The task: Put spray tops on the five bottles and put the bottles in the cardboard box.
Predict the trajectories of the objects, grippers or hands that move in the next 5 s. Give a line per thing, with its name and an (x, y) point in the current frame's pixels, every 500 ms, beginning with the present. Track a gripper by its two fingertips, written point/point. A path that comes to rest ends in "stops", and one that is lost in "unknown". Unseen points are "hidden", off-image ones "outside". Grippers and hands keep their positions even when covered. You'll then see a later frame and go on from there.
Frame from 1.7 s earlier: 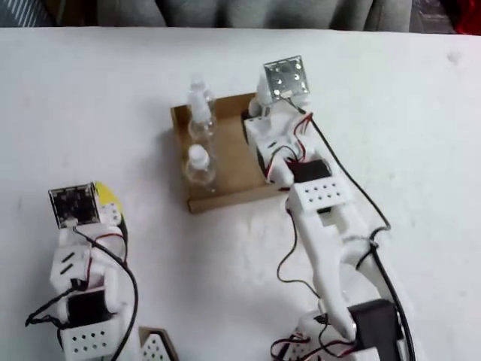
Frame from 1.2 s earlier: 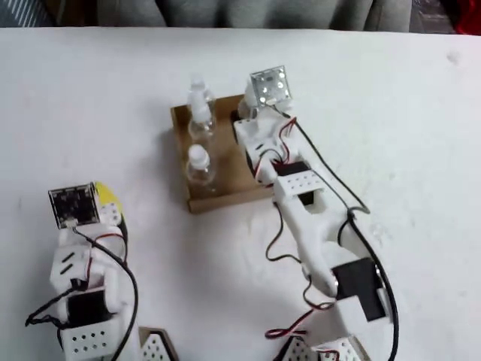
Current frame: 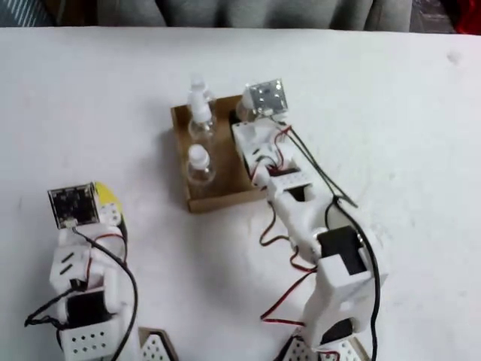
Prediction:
left gripper: (97, 181)/(90, 185) (97, 181)/(90, 185) (97, 181)/(90, 185) (97, 181)/(90, 185) (97, 181)/(90, 185) (97, 181)/(90, 185) (97, 182)/(90, 186) (97, 182)/(90, 186) (97, 183)/(90, 187) (98, 187)/(91, 190) (101, 194)/(94, 197)
right gripper: (232, 110)/(265, 103) (232, 110)/(265, 103) (230, 110)/(263, 103) (227, 111)/(260, 103) (229, 114)/(277, 103) (229, 114)/(282, 103) (223, 105)/(276, 92) (221, 86)/(279, 74) (230, 78)/(293, 65) (255, 126)/(321, 111) (313, 198)/(377, 191)

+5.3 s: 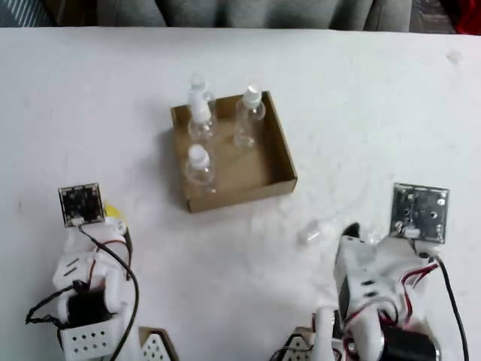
clear open bottle: (351, 269) (351, 269) (351, 269) (351, 269) (351, 269) (341, 263) (311, 260) (278, 257) (282, 253) stops
left gripper: (104, 203)/(96, 205) (107, 212)/(99, 214) stops
right gripper: (356, 223)/(417, 232) (365, 244)/(419, 259) (359, 246)/(409, 263) (346, 242)/(392, 257) (340, 246)/(385, 259) (328, 235)/(375, 244) (300, 233)/(346, 232) (271, 235)/(316, 223) (300, 231)/(340, 214) (321, 241)/(341, 210) (320, 251)/(323, 210)

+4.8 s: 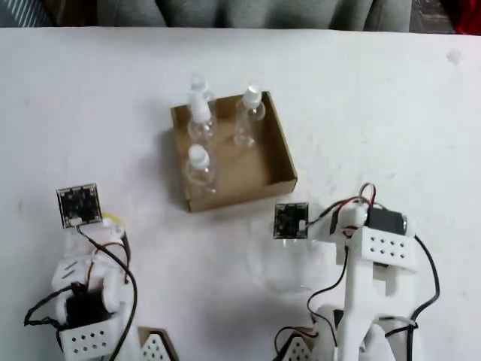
clear open bottle: (283, 252) (283, 252) (283, 252) (283, 252) (283, 252) (283, 252) (283, 255) (283, 269) (281, 275) stops
white spray top with tube: (327, 223) (327, 223) (327, 223) hidden hidden hidden hidden (232, 251) (214, 258) stops
right gripper: (322, 252)/(325, 211) (318, 250)/(322, 209) (316, 243)/(316, 212) (328, 227)/(332, 204) (339, 213)/(348, 197) (322, 214)/(340, 206) (287, 225)/(308, 221) (247, 246)/(267, 235) (255, 246)/(275, 237) (279, 242)/(303, 235) (271, 246)/(298, 238)

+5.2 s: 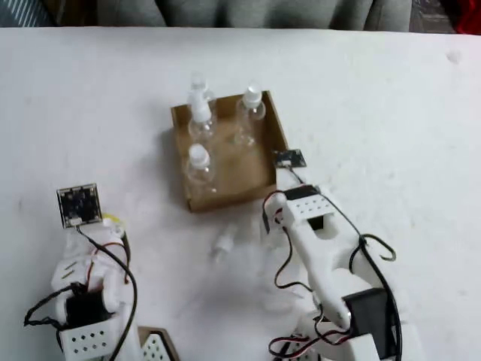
clear open bottle: (283, 275) (286, 275) (311, 269) (325, 263) (336, 249) (336, 251) (335, 250) stops
left gripper: (103, 214)/(95, 215) (103, 214)/(95, 215) (103, 214)/(95, 215) (104, 215)/(96, 217) (101, 216)/(93, 217) (101, 216)/(93, 217) (103, 216)/(95, 217) (114, 215)/(106, 216) (124, 215)/(117, 214) (150, 220)/(140, 215) (221, 243)/(199, 223)
right gripper: (268, 247)/(297, 238) (271, 249)/(302, 241) (299, 238)/(330, 225) (310, 250)/(340, 229) (319, 235)/(350, 218) (317, 249)/(348, 229) (315, 249)/(346, 229) (314, 248)/(346, 229) stops

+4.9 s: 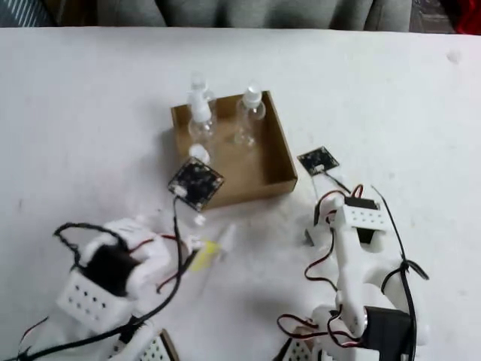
clear open bottle: (334, 247) (334, 247) (334, 247) (334, 247) (334, 247) (334, 247) hidden hidden (330, 178) (291, 172) (282, 181)
left gripper: (218, 244)/(197, 223) (232, 236)/(207, 221) (237, 235)/(208, 225) (239, 237)/(210, 227) (238, 241)/(214, 230) (226, 249)/(216, 241) stops
right gripper: (311, 246)/(346, 229) (311, 246)/(346, 229) (311, 246)/(346, 229) (311, 246)/(346, 229) (311, 246)/(346, 229) (311, 246)/(346, 229) (325, 219)/(359, 203) (326, 187)/(361, 177) (310, 160)/(349, 157) (268, 163)/(309, 160) (259, 172)/(300, 168)

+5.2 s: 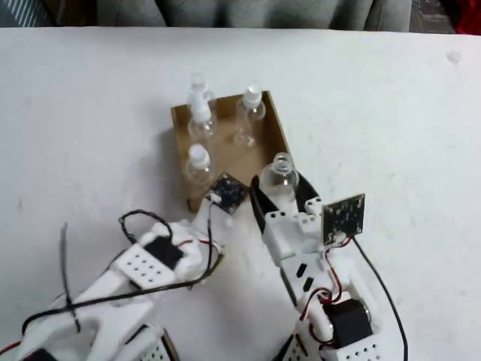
clear open bottle: (279, 184) (239, 208) (213, 234) (203, 250) (199, 252) (198, 252) (198, 252) (198, 252) (198, 252) (201, 250) (208, 244)
white spray top with tube: hidden (156, 168) (58, 162) (53, 154) (81, 157) (89, 158) (96, 149) (101, 150) (140, 156) (170, 163) (189, 173)
left gripper: (223, 249)/(214, 241) (157, 168)/(138, 165) (57, 142)/(32, 156) (43, 128)/(23, 146) (76, 132)/(58, 149) (88, 135)/(70, 150) (95, 127)/(77, 143) (100, 128)/(81, 143) (141, 146)/(122, 155) (174, 161)/(154, 165) (194, 171)/(173, 175)
right gripper: (256, 175)/(296, 171) (216, 208)/(253, 193) (191, 237)/(221, 215) (181, 259)/(207, 231) (178, 263)/(202, 234) (177, 263)/(201, 234) (177, 263)/(201, 234) (177, 263)/(201, 234) (177, 263)/(201, 234) (179, 260)/(204, 231) (185, 252)/(210, 224)

